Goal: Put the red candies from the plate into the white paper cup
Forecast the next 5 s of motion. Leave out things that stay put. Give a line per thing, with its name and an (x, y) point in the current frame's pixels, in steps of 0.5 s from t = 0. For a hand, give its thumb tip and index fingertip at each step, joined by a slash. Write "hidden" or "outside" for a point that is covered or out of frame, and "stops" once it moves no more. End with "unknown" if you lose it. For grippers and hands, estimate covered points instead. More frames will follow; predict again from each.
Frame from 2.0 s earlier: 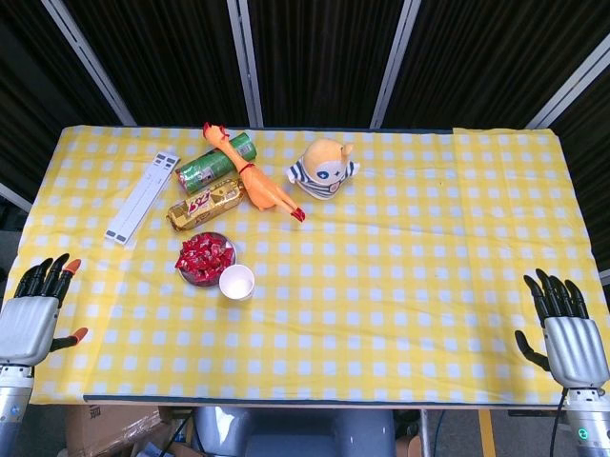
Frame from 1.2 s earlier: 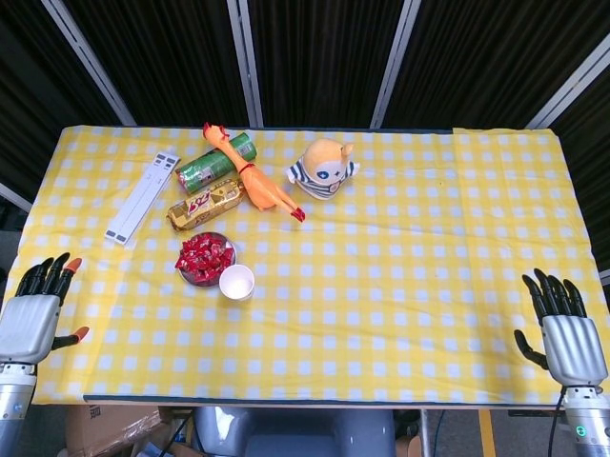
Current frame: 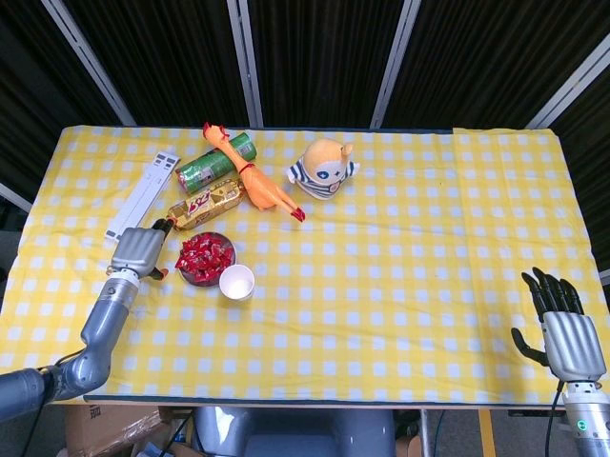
red wrapped candy: (207, 247) (207, 247) (207, 247) (205, 254) (206, 258) (208, 252) (204, 248) (211, 253) (232, 271) (236, 280) (241, 285)
left robot hand: (167, 271)/(173, 222) (193, 278)/(204, 234) (195, 279)/(205, 240) (197, 277)/(203, 248) (199, 272)/(205, 250) (201, 264)/(208, 244) (200, 258)/(206, 240) (207, 262)/(213, 244) (229, 280)/(238, 262) (232, 290)/(240, 273) (235, 290)/(245, 268)

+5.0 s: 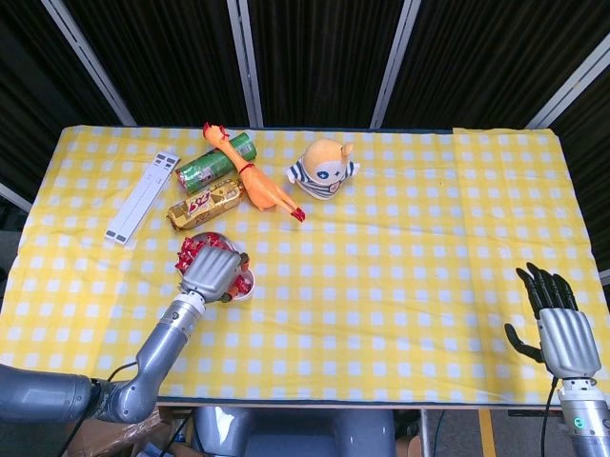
red wrapped candy: hidden (216, 251) (216, 251) (216, 251) (216, 252) (214, 258) (209, 265) (208, 259) (203, 252) (217, 257) (237, 271)
left robot hand: (235, 290)/(245, 268) (216, 279)/(228, 237) (201, 279)/(212, 235) (199, 280)/(208, 238) (204, 280)/(215, 240) (206, 278)/(216, 247) (205, 277)/(211, 256) (203, 269)/(211, 251) (199, 260)/(206, 243) (214, 265)/(222, 247) (234, 280)/(242, 262)

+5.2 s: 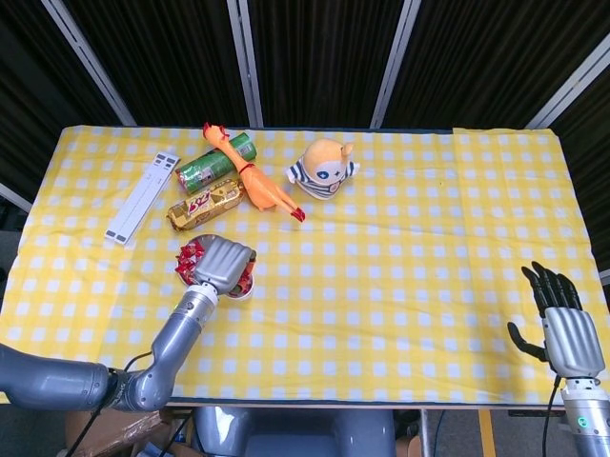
red wrapped candy: hidden hidden hidden hidden (201, 271) (201, 271) (205, 269) (207, 267) (207, 265) (206, 259) (209, 254)
left robot hand: (241, 288)/(250, 269) (241, 289)/(249, 271) (233, 280)/(243, 251) (212, 275)/(224, 236) (191, 280)/(203, 237) (193, 281)/(205, 241) (199, 280)/(209, 246) (202, 278)/(210, 251) (202, 276)/(209, 253) (201, 268)/(208, 247) (204, 263)/(210, 244)

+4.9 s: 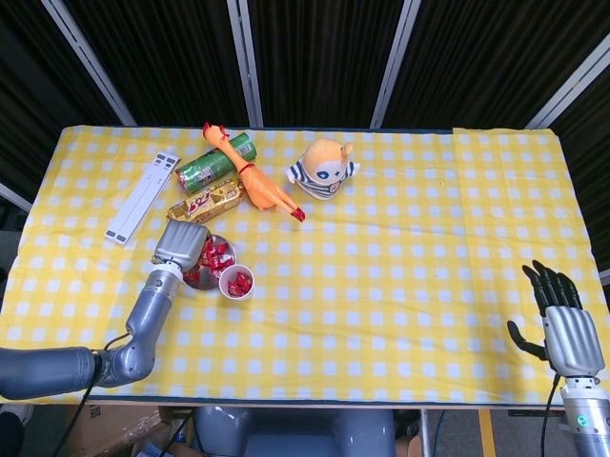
red wrapped candy: (205, 254) (223, 252) (234, 269) (236, 277) (237, 280) stops
red wrapped candy: (218, 252) (218, 252) hidden hidden hidden hidden (218, 252) (218, 252) (219, 253) (219, 258) (216, 266)
left robot hand: (200, 264)/(207, 245) (218, 260)/(225, 242) (229, 275)/(237, 258) (231, 283)/(240, 265) (234, 283)/(245, 262) (228, 281)/(239, 254) (201, 273)/(213, 237) (202, 281)/(213, 243) (205, 281)/(217, 242) (210, 282)/(220, 250) (209, 281)/(218, 255)

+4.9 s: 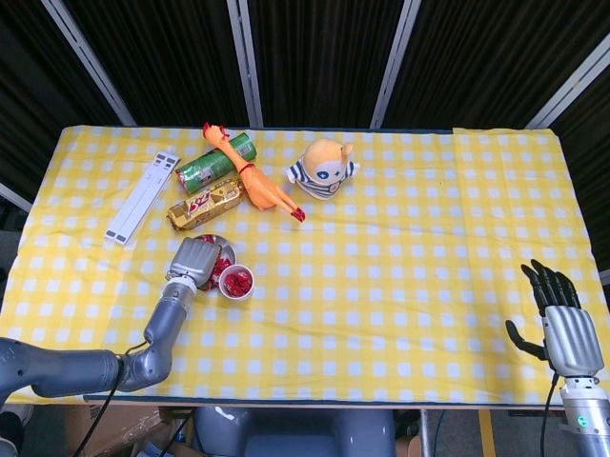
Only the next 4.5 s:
red wrapped candy: (216, 267) (213, 265) (211, 267) (208, 270) (202, 273) (208, 264) (216, 257) (237, 271) (243, 281) (242, 282)
left robot hand: (210, 282)/(218, 256) (205, 280)/(214, 250) (204, 281)/(211, 252) (200, 284)/(208, 257) (194, 283)/(202, 262) (199, 275)/(206, 254) (208, 266)/(216, 245) (228, 278)/(237, 257) (234, 289)/(243, 270) (230, 290)/(240, 270)

